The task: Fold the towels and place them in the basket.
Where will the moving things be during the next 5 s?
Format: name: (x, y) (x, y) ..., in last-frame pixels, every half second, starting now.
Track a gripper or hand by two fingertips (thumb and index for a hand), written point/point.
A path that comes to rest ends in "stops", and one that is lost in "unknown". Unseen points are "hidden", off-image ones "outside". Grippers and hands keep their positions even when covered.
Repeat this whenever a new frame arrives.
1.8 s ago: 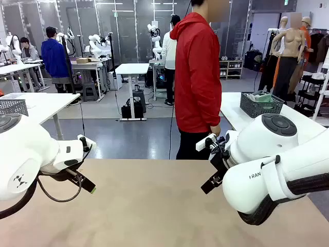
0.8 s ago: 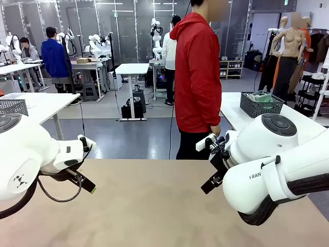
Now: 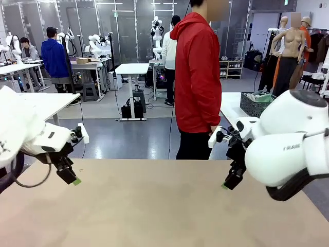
hand on the left: (218, 135)/(215, 137) (218, 135)/(215, 137) (218, 135)/(215, 137) (218, 135)/(215, 137) (218, 135)/(215, 137) (218, 135)/(215, 137) (218, 135)/(215, 137) (217, 133)/(213, 136) (215, 131)/(210, 133) (220, 123)/(216, 126) (237, 113)/(235, 117)
robot's left gripper: (78, 183)/(72, 165) (68, 185)/(72, 165) (65, 187)/(74, 166) (65, 187)/(74, 166) (60, 177)/(70, 157) (35, 136)/(49, 121) (18, 117)/(34, 105) (8, 102)/(25, 94) (2, 96)/(20, 89) stops
robot's right gripper: (233, 168)/(224, 186) (232, 172)/(233, 194) (227, 175)/(232, 198) (227, 175)/(232, 197) (236, 169)/(242, 191) (276, 131)/(288, 149) (300, 109)/(313, 122) (309, 94)/(328, 103) (314, 97)/outside stops

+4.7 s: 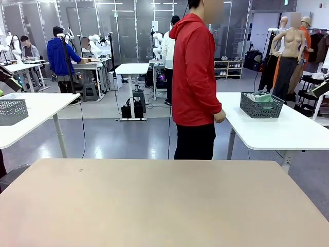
green towel: (264, 99) (264, 99) (264, 99) (256, 92) (250, 83) (246, 76) (239, 96) stops
dark grey perforated basket: (262, 105) (262, 105) (262, 105) (254, 98) (250, 89) (255, 76) (256, 73) (259, 63) (264, 64) (258, 97) (278, 114)
grey towel: (255, 98) (255, 98) (255, 98) hidden hidden (244, 74) (239, 92) (234, 92) (232, 93) hidden hidden
pile of green and grey towels: (261, 102) (261, 102) (261, 102) (254, 95) (249, 87) (247, 79) (240, 94) (241, 93) (245, 96) stops
hand on the left: (225, 119)/(221, 122) (246, 109)/(244, 114) (267, 99)/(267, 107) (260, 92)/(261, 99) (256, 83)/(257, 90) (259, 73)/(260, 78) (260, 69)/(263, 74) (262, 61)/(265, 65) (265, 59)/(269, 63) (263, 90)/(266, 97) (240, 119)/(238, 125)
hand on the right: outside outside outside outside outside (239, 67)/(241, 69) outside (244, 62)/(246, 59) (247, 61)/(249, 59) (247, 83)/(251, 83) (266, 99)/(272, 98)

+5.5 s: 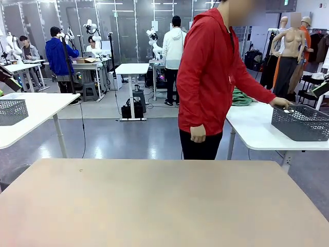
green towel: (240, 94) (240, 94) (240, 94) (240, 93) (244, 86) (224, 114) (197, 134) (179, 140) (158, 139) (153, 182) (154, 209)
hand on the left: (204, 139)/(199, 142) (215, 135)/(212, 138) (230, 134)/(226, 137) (239, 118)/(235, 125) (238, 104)/(236, 110) (227, 95)/(228, 99) (193, 107)/(193, 113) (156, 108)/(154, 115) (124, 96)/(121, 105) (118, 138)/(117, 146) (122, 168)/(122, 176)
hand on the right: (287, 108)/(293, 104) (272, 101)/(279, 100) (243, 94)/(246, 92) (238, 89)/(241, 87) (248, 73)/(252, 70) (229, 94)/(234, 93) (214, 115)/(219, 116) (209, 116)/(212, 119) (202, 101)/(205, 105) (195, 144)/(198, 149) (190, 177)/(194, 181)

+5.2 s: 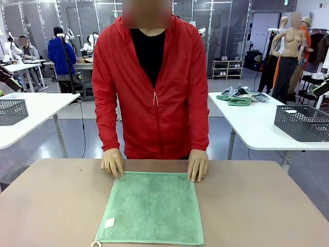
hand on the left: (122, 168)/(122, 176) (143, 159)/(142, 166) (164, 150)/(163, 156) (184, 145)/(181, 150) (198, 140)/(194, 144) (206, 136)/(202, 139) outside outside outside (243, 74)/(246, 78) (247, 84)/(248, 89)
hand on the right: (189, 178)/(193, 181) (193, 160)/(195, 164) (197, 142)/(198, 147) (211, 122)/(213, 125) outside outside outside outside outside (237, 67)/(240, 64) outside
robot's left gripper: (2, 96)/(20, 90) (2, 96)/(20, 90) outside/(16, 80) (11, 92)/(31, 77) (49, 136)/(64, 117) (52, 140)/(66, 120) (53, 141)/(67, 122) (93, 193)/(103, 170) (106, 237)/(113, 212) (98, 245)/(107, 218) (100, 244)/(110, 217)
robot's right gripper: (315, 95)/outside (315, 95)/outside (310, 91)/outside (270, 107)/(276, 128) (250, 131)/(246, 154) (247, 138)/(246, 161) (245, 139)/(245, 163) (217, 182)/(218, 208) (203, 214)/(204, 240) (198, 220)/(199, 246) (193, 221)/outside

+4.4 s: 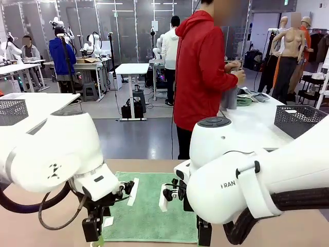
grey towel: (229, 91) (231, 98) (233, 104) (246, 101) (270, 88) (253, 113) (248, 114) (246, 114) (248, 114) (250, 114) (251, 115)
hand on the left: (243, 72)/(245, 76) (246, 82)/(247, 87) (250, 93)/(249, 98) (264, 86)/(264, 91) (275, 72)/(275, 77) (248, 108)/(246, 114) (239, 116)/(235, 121) (240, 114)/(237, 120) (255, 110)/(253, 115) (267, 108)/(267, 113) (268, 113)/(268, 118)
hand on the right: (237, 67)/(240, 64) outside outside outside (254, 64)/(256, 61) outside outside outside outside outside outside
robot's left gripper: (100, 244)/(108, 217) (100, 243)/(110, 217) (100, 244)/(110, 218) outside/(107, 222) outside/(105, 226) outside/(105, 226) outside/(106, 224) outside/(106, 223) (100, 244)/(106, 224) (101, 242)/(106, 225) (102, 238)/(105, 226)
robot's right gripper: (199, 220)/(200, 246) (193, 221)/outside (193, 221)/outside (193, 223)/outside (195, 222)/outside (195, 226)/outside (196, 226)/outside (196, 231)/outside stops

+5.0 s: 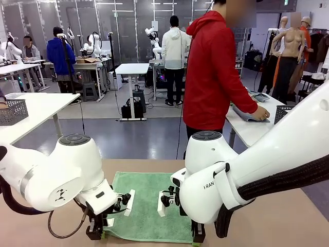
green towel: (153, 207) (153, 207) (153, 207) (153, 206) (153, 206) (153, 206) (152, 201) (151, 195) (151, 195) (151, 193) (151, 192)
grey towel: (251, 115) (249, 114) (247, 114) (246, 105) (247, 110) (248, 114) (244, 115) (240, 115) (240, 115) hidden (257, 125)
hand on the left: (268, 113)/(268, 118) (259, 113)/(258, 118) (250, 113)/(247, 118) (245, 112)/(242, 119) (243, 114)/(240, 120) (241, 115)/(238, 121) (248, 114)/(245, 120) (255, 113)/(253, 119) (254, 112)/(251, 118) (256, 113)/(254, 119) (266, 122)/(265, 127)
hand on the right: outside outside (235, 96)/(238, 95) (244, 93)/(247, 92) (246, 103)/(250, 102) (248, 113)/(252, 112) outside outside outside outside outside
robot's left gripper: (102, 238)/(105, 226) (102, 238)/(105, 226) (102, 238)/(105, 226) (102, 232)/(103, 230) (102, 231)/(102, 229) (102, 230)/(103, 229) (100, 216)/(100, 214) (99, 211)/(100, 209) (99, 211)/(100, 209) (103, 194)/(104, 192) (113, 182)/(113, 180)
robot's right gripper: (194, 232)/(195, 244) (196, 232)/(197, 244) (198, 234)/(199, 244) (197, 237)/(197, 237) (197, 236)/(197, 238) (197, 236)/(197, 237) (198, 219)/(198, 221) (197, 214)/(197, 215) (197, 214)/(197, 215) (191, 199)/(191, 200) (189, 183)/(189, 184)

